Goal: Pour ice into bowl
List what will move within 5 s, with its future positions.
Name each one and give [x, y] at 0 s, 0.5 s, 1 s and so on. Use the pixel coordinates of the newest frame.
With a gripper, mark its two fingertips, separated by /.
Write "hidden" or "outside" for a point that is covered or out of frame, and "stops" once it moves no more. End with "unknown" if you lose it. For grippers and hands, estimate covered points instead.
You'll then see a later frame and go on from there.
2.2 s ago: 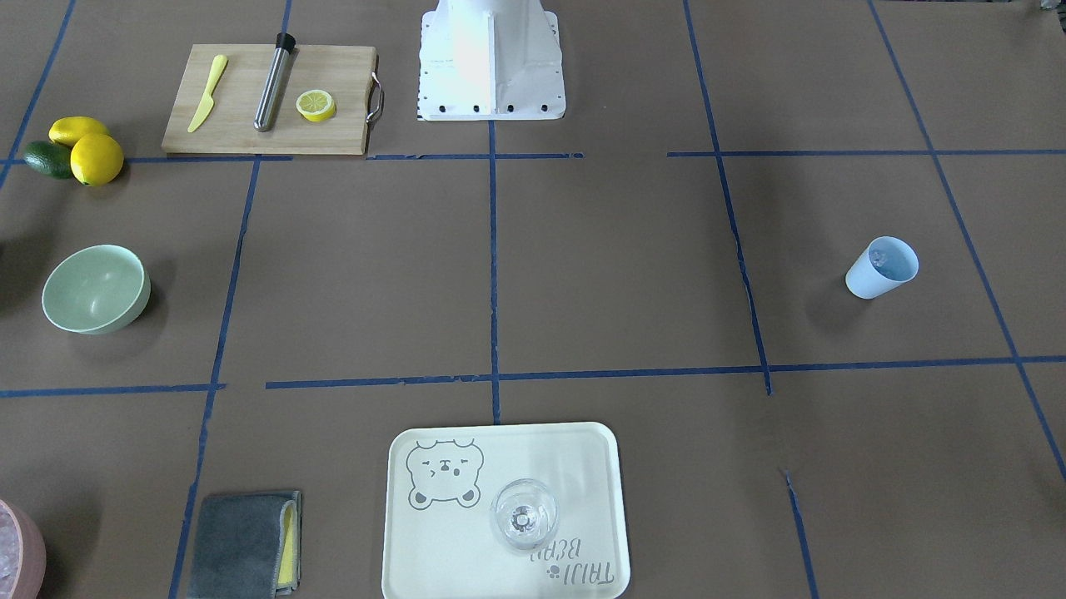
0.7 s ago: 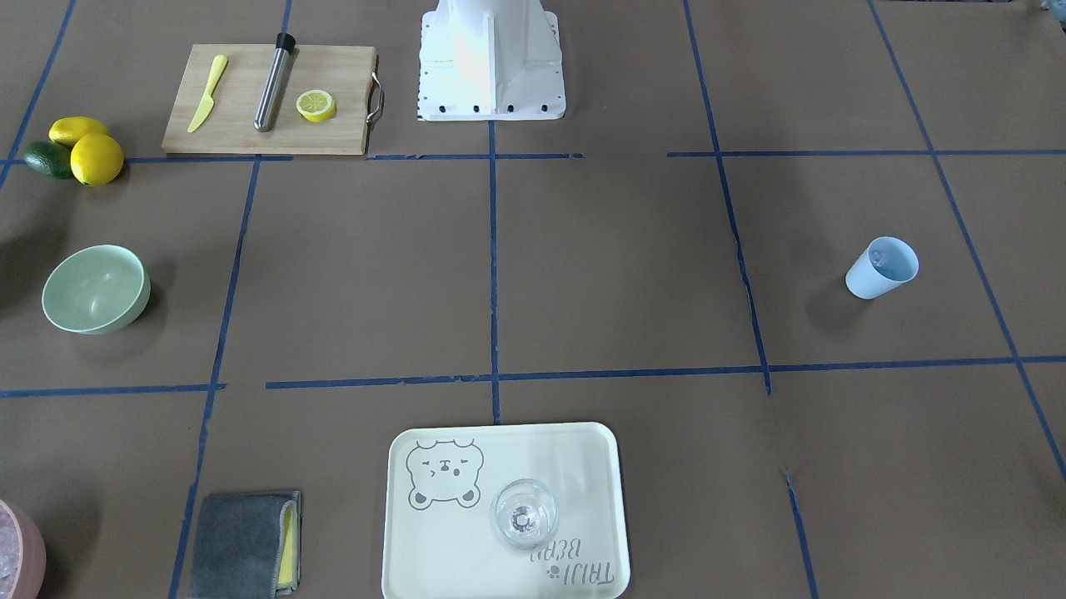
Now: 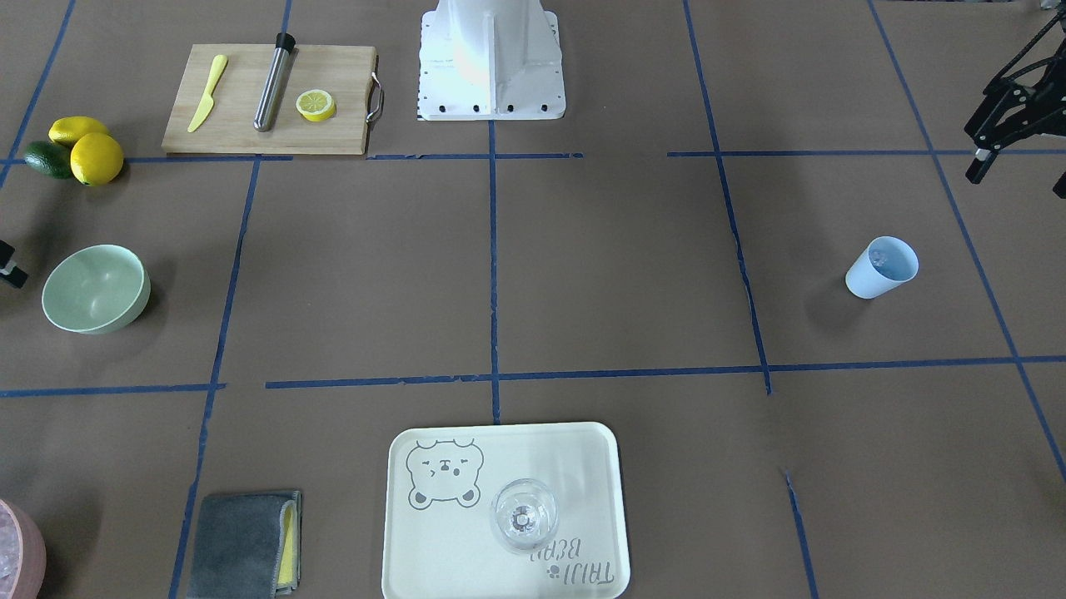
light green bowl: [97, 289] [104, 286] [111, 282] [141, 277] [242, 267] [343, 257] [432, 252] [511, 251] [537, 255] [562, 261] [597, 276]
robot's left gripper: [1050, 192]/[970, 179] [1041, 192]/[962, 178] [1029, 193]/[951, 180] [936, 202]/[873, 189] [906, 203]/[849, 194] [928, 217]/[873, 213] [918, 235]/[863, 234] [913, 264]/[858, 267] [910, 283]/[855, 288] [912, 288]/[867, 293] [916, 278]/[873, 281]
robot's right gripper: [43, 286]/outside [86, 289]/[32, 291] [82, 293]/[61, 294] [93, 282]/[90, 282] [140, 278]/[137, 278] [300, 262]/[298, 262] [409, 241]/[406, 241] [471, 252]/[468, 252] [505, 261]/[502, 261] [519, 260]/[516, 260] [553, 274]/[551, 274]

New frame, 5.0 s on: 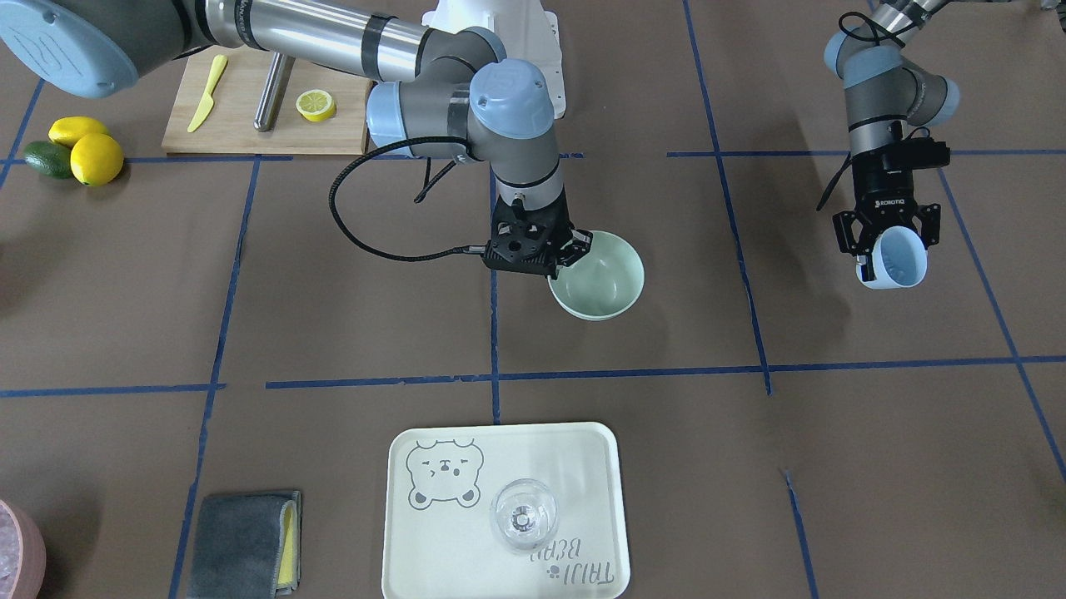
light green bowl: [596, 276] [608, 266] [610, 260] stops
light blue cup: [893, 260] [879, 249] [835, 238] [790, 227] [758, 217] [726, 206] [730, 209] [730, 211] [713, 208] [694, 202] [689, 196]
clear ice cubes: hidden hidden hidden [796, 240] hidden hidden hidden hidden hidden hidden [605, 266]
robot's left gripper: [917, 278]/[874, 282] [885, 264]/[842, 262] [853, 256]/[806, 251] [815, 255]/[763, 253] [773, 232]/[723, 242] [752, 219]/[714, 237] [745, 217]/[724, 239] [739, 216]/[728, 238] [721, 216]/[713, 237] [689, 204]/[690, 226] [684, 198]/[691, 220]
robot's right gripper: [552, 274]/[549, 274] [573, 259]/[570, 258] [593, 262]/[554, 260] [540, 266]/[483, 262] [488, 260]/[433, 257] [477, 261]/[422, 257] stops

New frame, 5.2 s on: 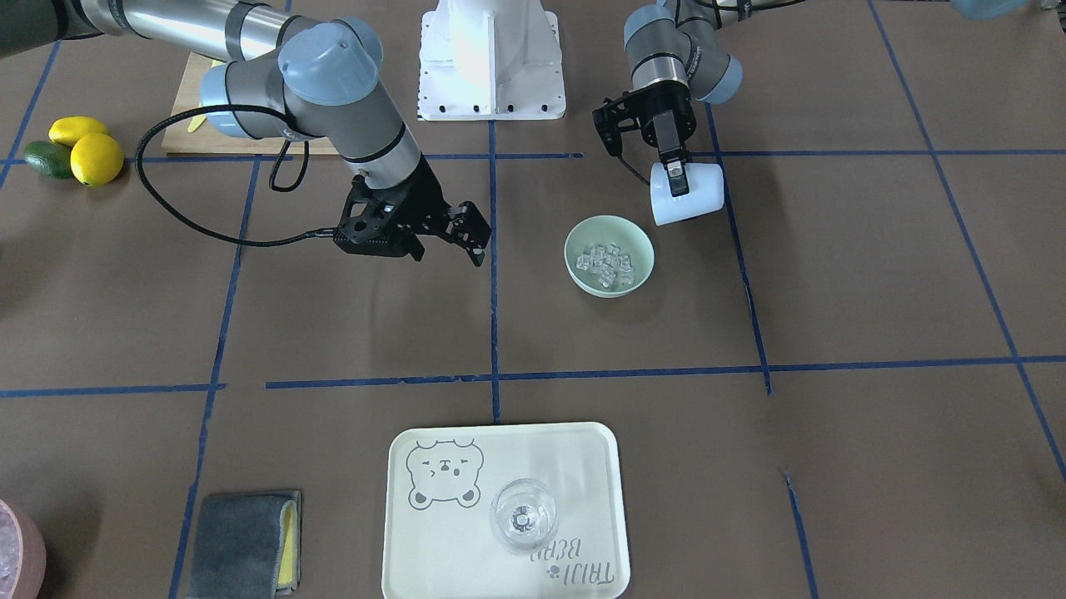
light blue cup: [686, 193] [684, 196] [682, 199] [706, 197] [726, 195] [750, 192] [784, 189] [819, 186] [843, 191] [861, 203] [873, 217]
robot's left gripper: [685, 196]/[693, 219] [682, 196]/[688, 218] [676, 206]/[678, 225] [708, 206]/[704, 224] [728, 202]/[716, 217] [764, 207]/[734, 212] [808, 198]/[763, 196] [840, 204]/[793, 199] [864, 215]/[818, 212] [873, 224]/[834, 220] [898, 235]/[859, 234]
robot's right gripper: [479, 262]/[424, 258] [480, 262]/[425, 257] [482, 260]/[427, 256] [485, 258]/[430, 254] [487, 256]/[432, 253] [486, 256]/[432, 253] [489, 254]/[434, 250] [490, 252]/[436, 249] [493, 250]/[438, 247] [503, 245]/[449, 242] [529, 246]/[475, 242]

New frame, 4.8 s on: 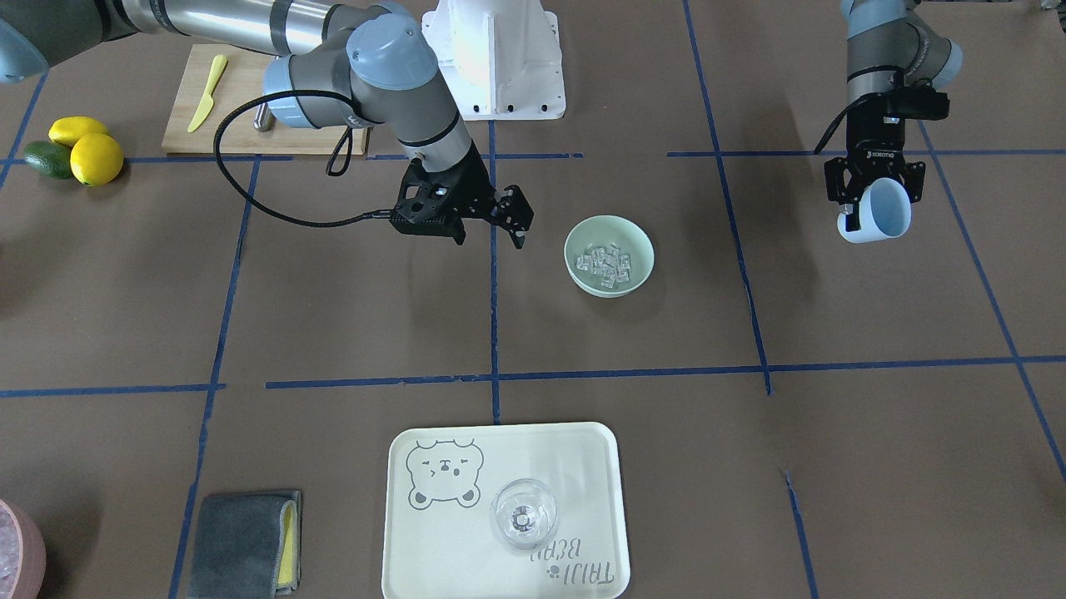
light green bowl: [610, 256] [610, 256] [610, 256] [610, 256] [610, 256] [613, 257] [616, 259] [595, 254] [534, 238] [448, 235] [331, 246]
light blue cup: [874, 211] [870, 228] [867, 235] [865, 240] stops
clear ice cubes: [605, 266] [605, 266] [605, 266] [605, 266] [605, 266] [608, 269] [611, 272] [591, 269] [534, 256] [452, 252] [339, 261]
robot's left gripper: [894, 232]/[854, 231] [892, 246]/[853, 247] [890, 254]/[851, 255] [895, 257]/[855, 258] [885, 265]/[846, 267] [893, 265]/[849, 267] [905, 258]/[847, 262] [922, 250]/[860, 254] [965, 256]/[893, 261] outside/[979, 281] outside/[1054, 305]
robot's right gripper: [517, 245]/[463, 241] [548, 242]/[494, 238] [584, 253]/[530, 248] [598, 264]/[544, 256] [595, 263]/[546, 257] [575, 264]/[566, 262] [575, 261]/[572, 261] [578, 260]/[575, 260] [512, 248]/[509, 248] [425, 235]/[422, 235] [313, 251]/[311, 251]

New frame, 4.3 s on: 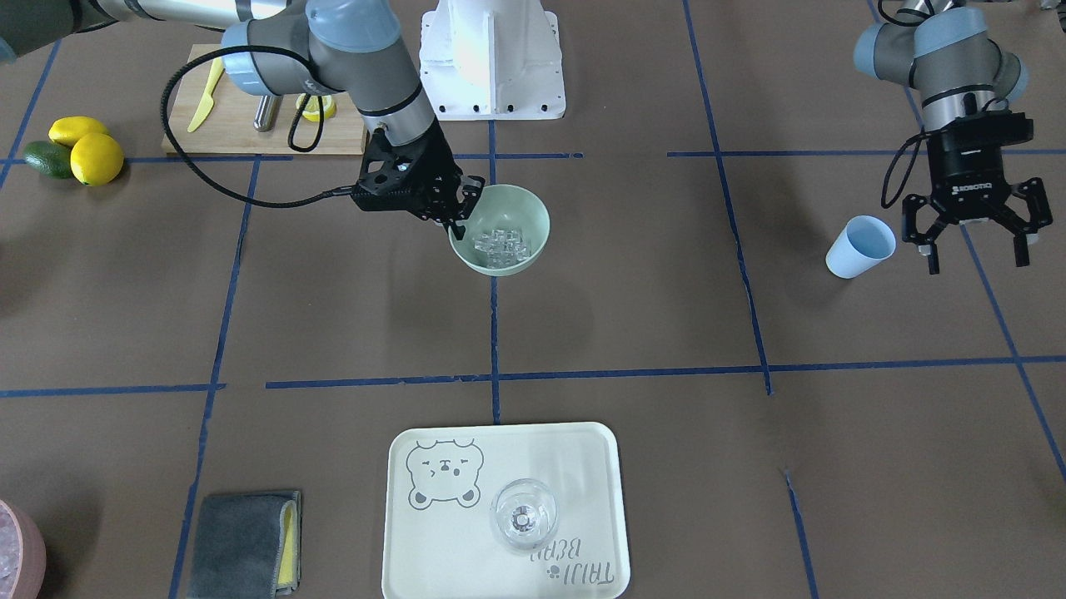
light green bowl: [500, 230] [382, 241] [265, 252] [186, 260] [143, 265] [101, 270] [90, 271] stops
clear ice cubes: [501, 248] [389, 257] [276, 267] [200, 272] [158, 275] [115, 277] [105, 278] stops
robot's left gripper: [1022, 265]/[940, 273] outside/[1023, 294] outside outside outside outside outside outside outside outside outside
robot's right gripper: [462, 237]/[459, 237] [365, 241]/[363, 241] [242, 263]/[239, 263] [118, 276]/[115, 276] [63, 280]/[59, 281] [51, 273]/[9, 278] [13, 263]/outside outside outside outside outside

